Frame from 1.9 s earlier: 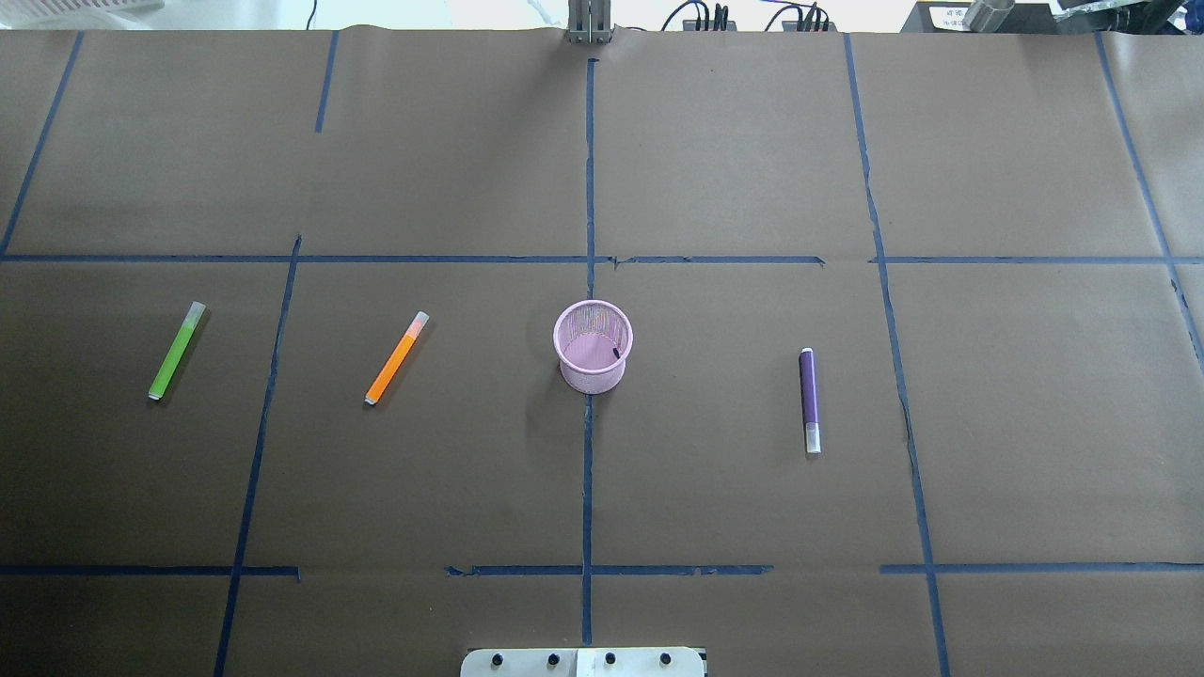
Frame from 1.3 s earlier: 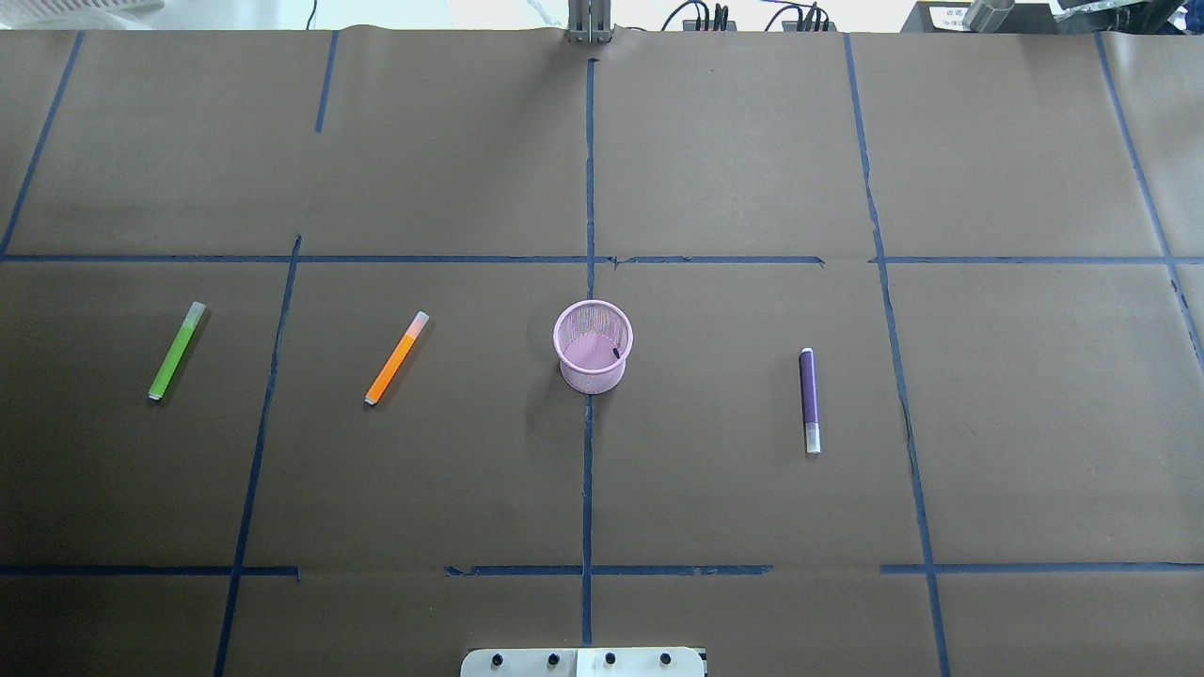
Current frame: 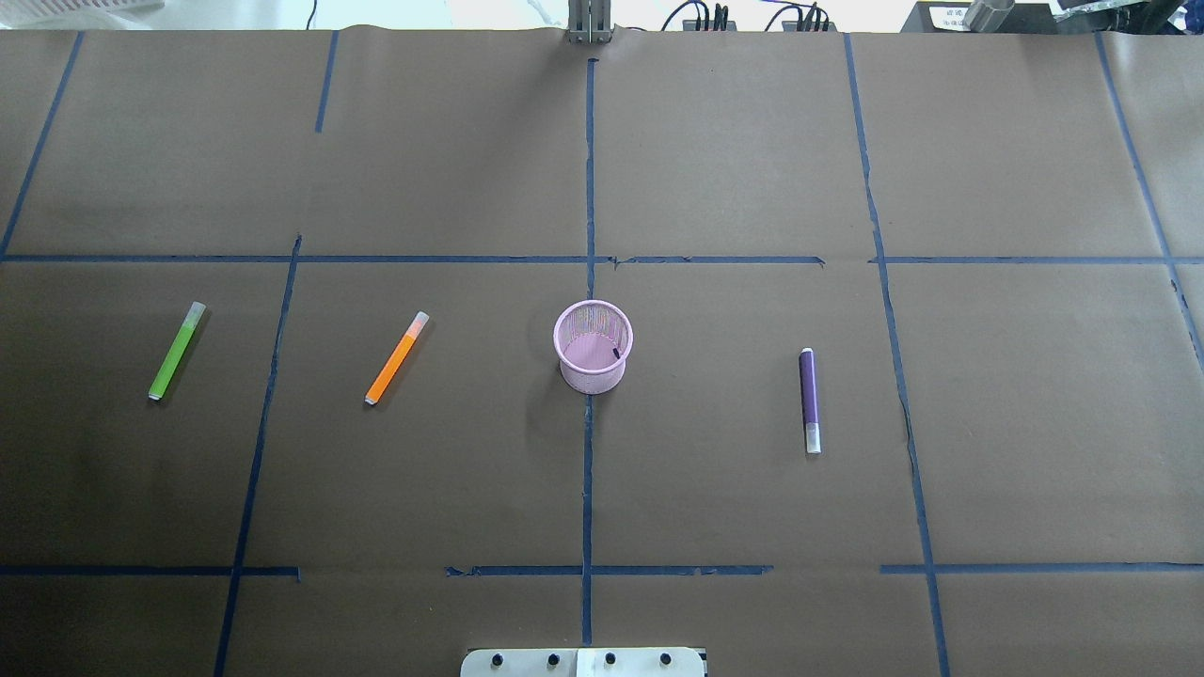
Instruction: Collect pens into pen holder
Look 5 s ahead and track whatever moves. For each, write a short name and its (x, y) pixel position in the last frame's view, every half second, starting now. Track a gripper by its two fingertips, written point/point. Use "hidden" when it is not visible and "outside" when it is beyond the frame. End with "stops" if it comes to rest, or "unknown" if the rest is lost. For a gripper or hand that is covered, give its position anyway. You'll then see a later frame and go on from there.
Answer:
green pen: (177, 352) (177, 352) (177, 352) (177, 352) (177, 352) (177, 352) (177, 352) (177, 352) (180, 352) (194, 323) (259, 224)
robot's left gripper: outside (48, 283)/(112, 299) (138, 309)/(201, 322) (154, 312)/(214, 324) (160, 311)/(217, 322) (165, 313)/(215, 323) (170, 317)/(213, 325) (177, 320)/(209, 326) (189, 322)/(201, 324) (204, 296)/(215, 299) (264, 185)/(276, 190)

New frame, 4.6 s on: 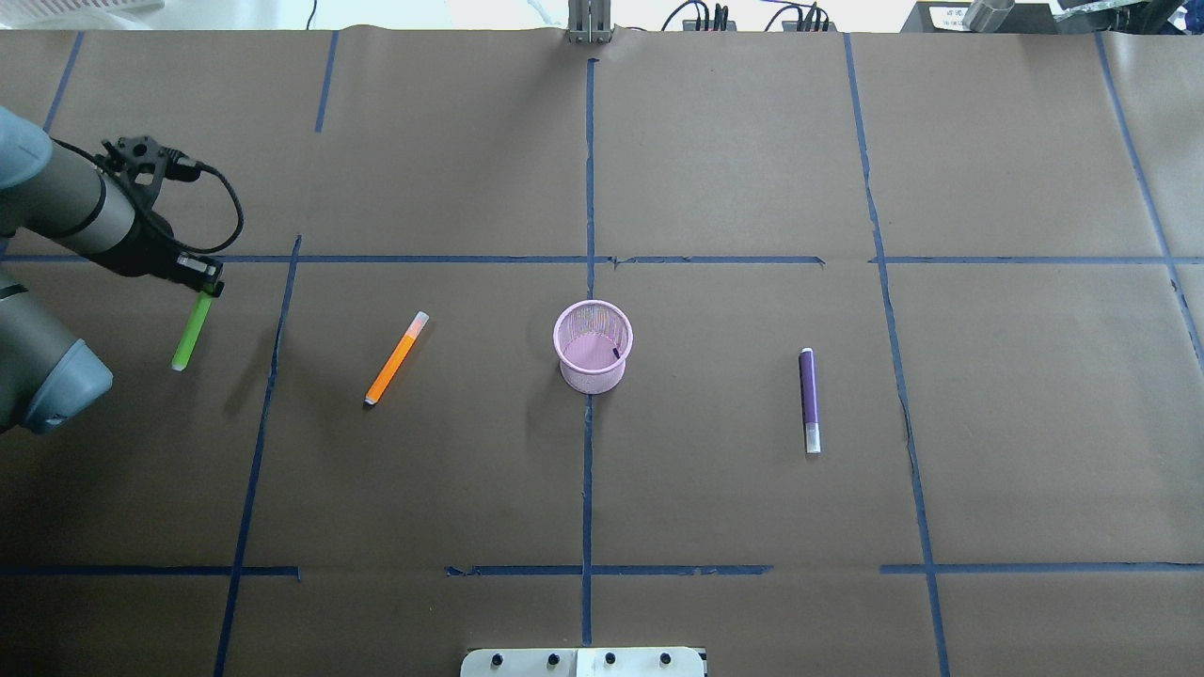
green pen: (196, 320) (266, 212) (373, 205) (478, 230) (539, 260) (577, 281) (587, 289) (594, 306) (604, 341) stops
robot's left gripper: (209, 286)/(220, 289) (272, 175)/(284, 180) (373, 157)/(386, 162) (473, 197)/(486, 202) (535, 235)/(548, 240) (571, 248)/(584, 253) (579, 255)/(592, 261) (582, 262)/(598, 269) (569, 259)/(627, 283) (537, 179)/(611, 211) (431, 110)/(501, 132)

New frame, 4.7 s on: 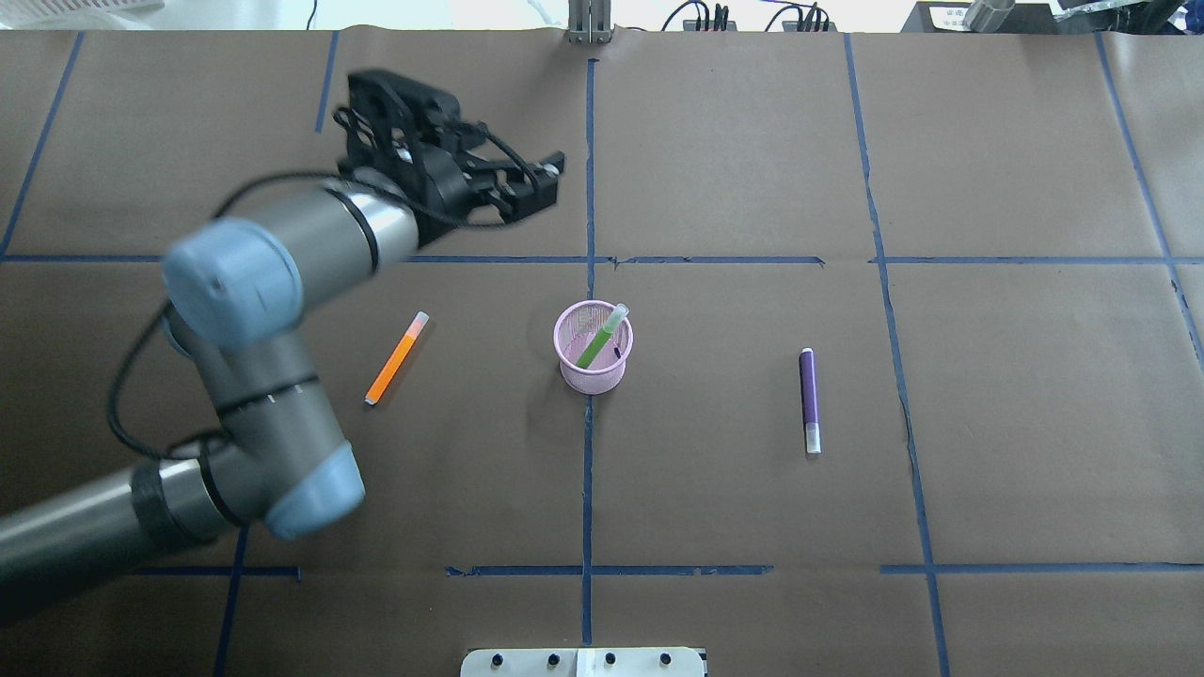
robot's left gripper: (490, 135)/(562, 163) (403, 113)/(472, 132) (377, 134)/(444, 152) (373, 140)/(440, 158) (375, 142)/(442, 161) (376, 143)/(443, 161) (376, 142)/(443, 161) (376, 143)/(442, 161) (376, 143)/(442, 162) (371, 149)/(438, 168) (359, 178)/(425, 195)

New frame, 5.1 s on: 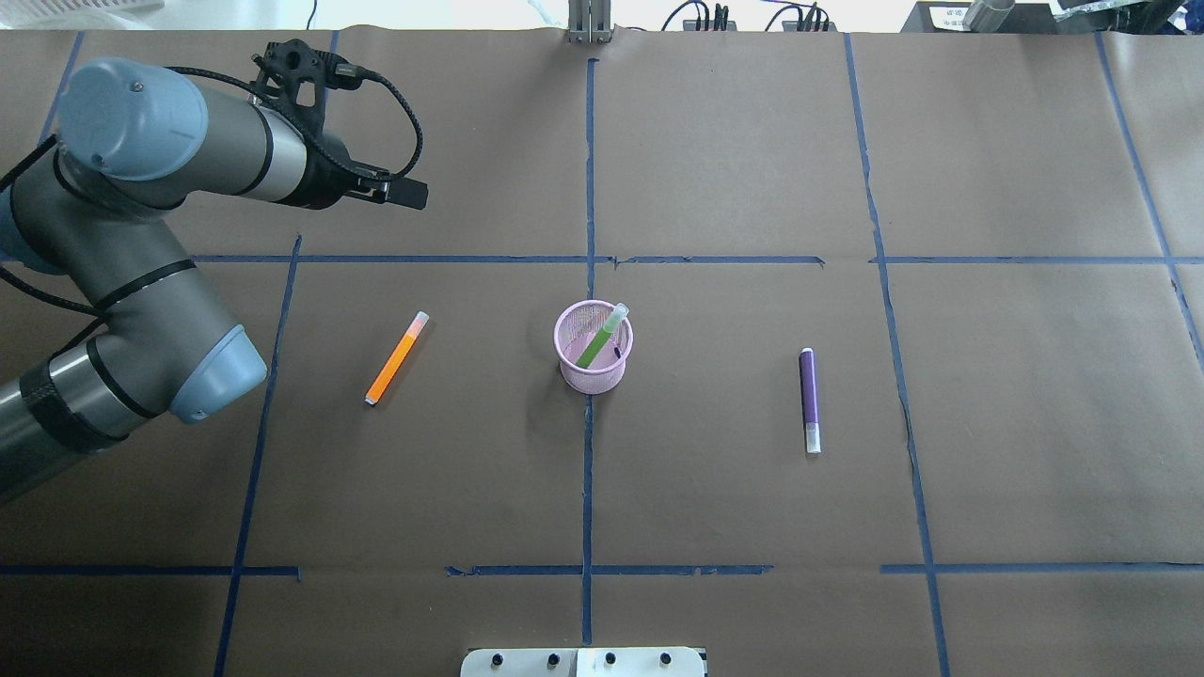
yellow pen: hidden (1006, 58) (788, 154) (670, 221) (599, 249) (584, 265) (586, 293) (586, 321) (581, 340) stops
robot's left gripper: (356, 181)/(422, 198) (339, 205)/(404, 221) (340, 215)/(403, 231) (329, 226)/(392, 241) (321, 233)/(384, 247) (317, 236)/(379, 250) (315, 238)/(378, 252) (316, 239)/(379, 254) (318, 242)/(381, 255) (330, 263)/(392, 275) (365, 287)/(430, 298)
robot's right gripper: outside (996, 32)/(1009, 33) (771, 138)/(786, 136) (643, 221)/(658, 219) (584, 225)/(600, 222) (568, 243)/(583, 239) (576, 281)/(590, 276) (568, 302)/(586, 294) (538, 301)/(605, 269) (612, 253)/(685, 220) (740, 236)/(814, 218)

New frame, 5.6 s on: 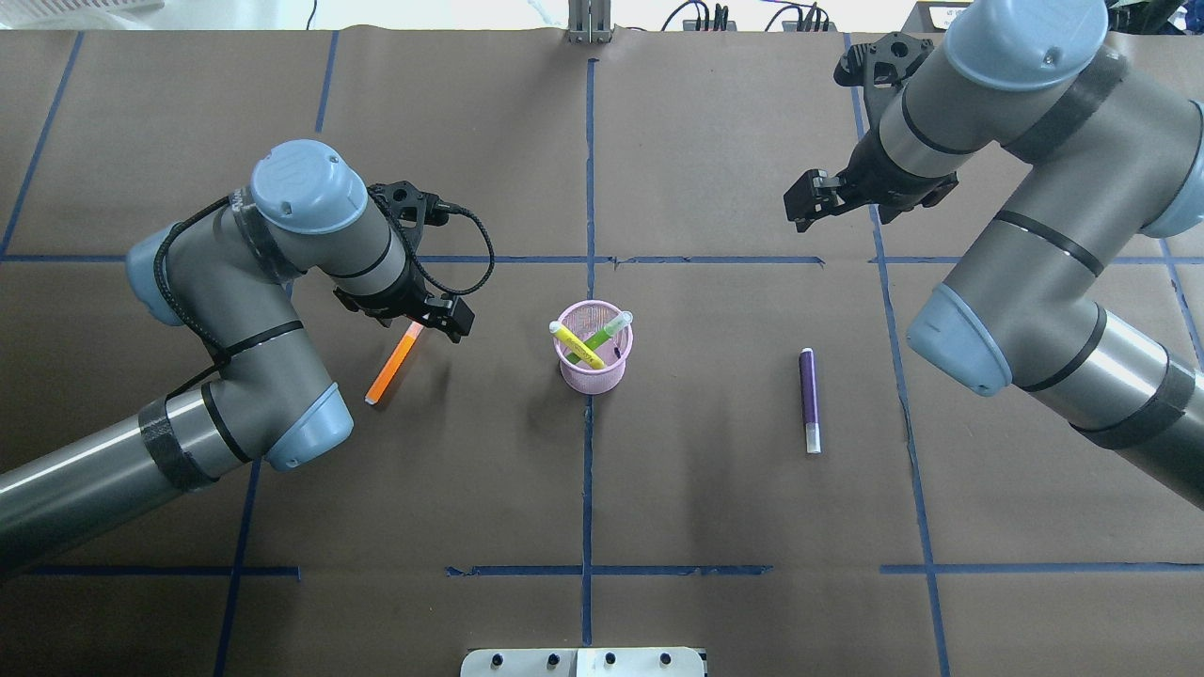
orange pen: (397, 357) (397, 357) (397, 357) (397, 357) (397, 357) (400, 350) (401, 297) (452, 204) (513, 204) (557, 247) (591, 263)
robot's left gripper: (392, 320)/(455, 335) (380, 326)/(442, 341) (379, 330)/(436, 344) (386, 333)/(430, 343) (391, 334)/(425, 342) (403, 330)/(414, 333) (402, 277)/(414, 280) (451, 175)/(463, 178) (512, 173)/(524, 176) (554, 221)/(565, 225) (587, 238)/(598, 242)
robot's right gripper: (800, 226)/(877, 218) (805, 228)/(882, 221) (805, 228)/(882, 221) (804, 227)/(881, 220) (807, 224)/(883, 217) (807, 223)/(884, 216) (810, 233)/(886, 227) (815, 246)/(890, 241) (818, 260)/(893, 257) stops

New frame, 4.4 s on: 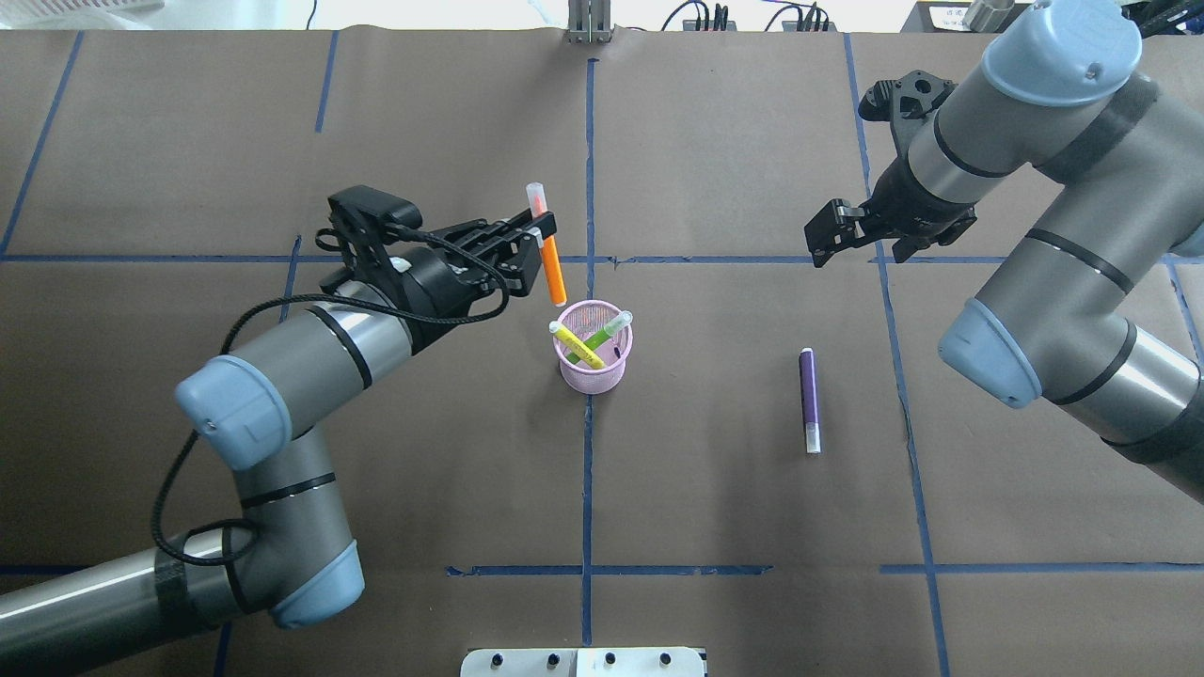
orange pen: (547, 244) (590, 258) (593, 282) (589, 325) (585, 345) stops
robot's left gripper: (542, 214)/(554, 218) (584, 231)/(595, 235) (590, 259)/(601, 263) (586, 270)/(605, 277) (570, 263)/(628, 285) (559, 221)/(622, 244) (491, 160)/(557, 181) (395, 141)/(460, 159) (385, 141)/(449, 159) stops
robot's right gripper: (818, 261)/(892, 257) (818, 262)/(893, 258) (819, 260)/(894, 257) (819, 259)/(894, 256) (818, 259)/(892, 256) (817, 265)/(892, 262) (796, 302)/(868, 303) (768, 340)/(835, 344) (776, 356)/(842, 360) (783, 364)/(843, 367) (792, 367)/(827, 369)

